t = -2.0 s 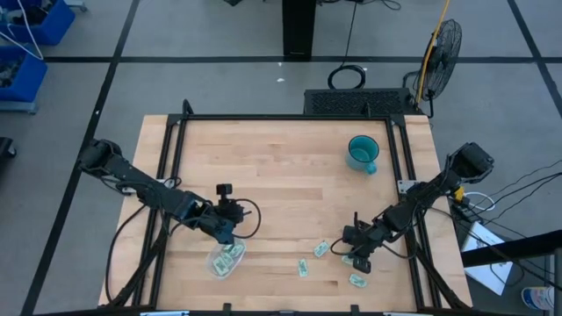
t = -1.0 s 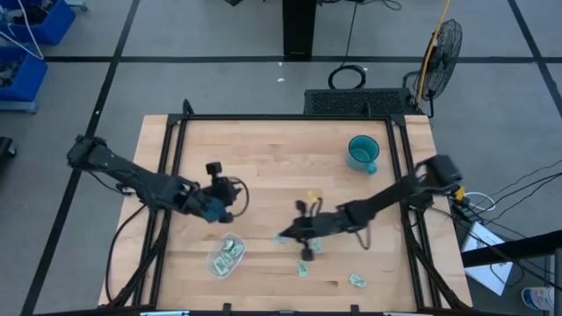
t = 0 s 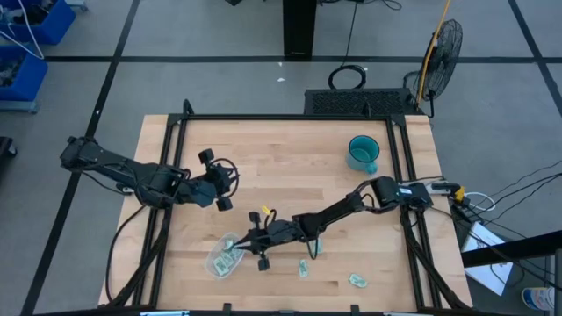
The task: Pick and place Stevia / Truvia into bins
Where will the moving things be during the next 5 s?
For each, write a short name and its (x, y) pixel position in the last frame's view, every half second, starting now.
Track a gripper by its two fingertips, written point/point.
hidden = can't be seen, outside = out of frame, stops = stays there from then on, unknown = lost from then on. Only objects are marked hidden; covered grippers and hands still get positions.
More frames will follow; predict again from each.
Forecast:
robot's right gripper: (234, 246)/(233, 244) (258, 255)/(256, 248) (307, 253)/(307, 246) (320, 247)/(322, 241) (315, 236)/(318, 230) (309, 237)/(312, 232) (311, 239)/(314, 234) (314, 243)/(317, 238) (313, 242)/(315, 239) (312, 242)/(312, 240) (300, 238)/(300, 238)

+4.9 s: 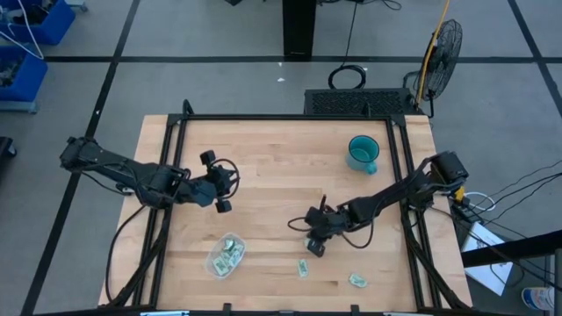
green sweetener packet: (311, 244) (311, 245) (311, 244) (310, 243) (309, 243) (305, 240) (270, 243) (236, 250) stops
robot's left gripper: (238, 171)/(240, 177) (238, 167)/(240, 173) (238, 169)/(240, 174) (238, 169)/(240, 175) (238, 167)/(240, 172) (238, 163)/(240, 168) (236, 159)/(239, 164) (220, 128)/(225, 132) (224, 128)/(228, 133) (226, 133)/(230, 137) (240, 152)/(243, 157)
robot's right gripper: (305, 237)/(305, 237) (302, 245)/(302, 244) (309, 249)/(309, 238) (307, 253)/(307, 239) (307, 249)/(307, 236) (303, 246)/(303, 240) (272, 237)/(272, 233) (226, 243)/(225, 239) (229, 251)/(227, 240) (256, 259)/(254, 248) (326, 292)/(328, 280)

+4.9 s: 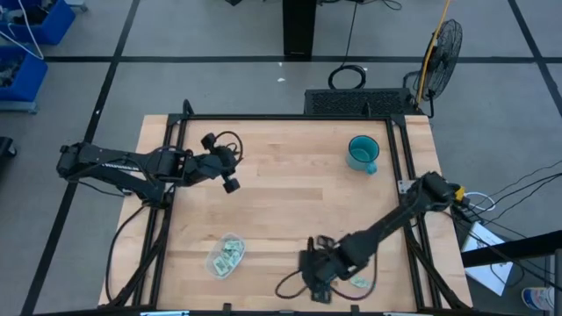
green sweetener packet: (357, 281) hidden hidden hidden (299, 271) (234, 238) (229, 249) stops
robot's left gripper: (240, 152)/(243, 158) (236, 154)/(238, 159) (234, 154)/(237, 159) (234, 154)/(237, 159) (236, 150)/(239, 155) (233, 142)/(236, 147) (233, 143)/(236, 147) (235, 151)/(238, 156) stops
robot's right gripper: (311, 282)/(312, 270) (354, 301)/(357, 290) (365, 289)/(367, 278) (366, 284)/(366, 282) (295, 258)/(295, 258) (235, 236)/(235, 236) (230, 249)/(229, 244) (252, 257)/(249, 248) (298, 276)/(295, 264) (303, 271)/(300, 261) (298, 264)/(298, 263)

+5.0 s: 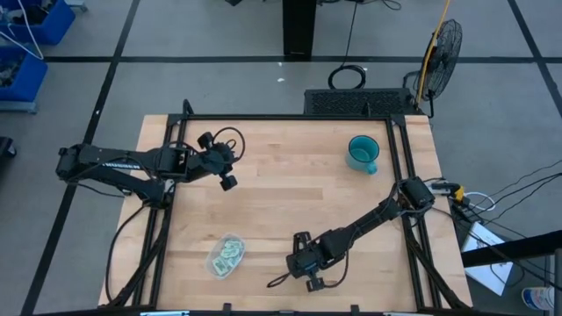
robot's left gripper: (235, 152)/(237, 157) (236, 150)/(239, 155) (228, 138)/(232, 143) (230, 136)/(234, 141) (226, 139)/(229, 144) (197, 158)/(199, 163) (194, 160)/(196, 165) (186, 158)/(187, 164) (205, 169)/(205, 175) (222, 193)/(221, 199) (223, 188)/(223, 194)
robot's right gripper: (298, 264)/(298, 263) (252, 246)/(252, 246) (234, 243)/(233, 243) (229, 250)/(228, 246) (235, 247)/(232, 239) (275, 213)/(274, 204) (296, 196)/(295, 186) (334, 211)/(331, 203) (359, 207)/(355, 200) (363, 210)/(359, 204) (357, 215)/(354, 208)

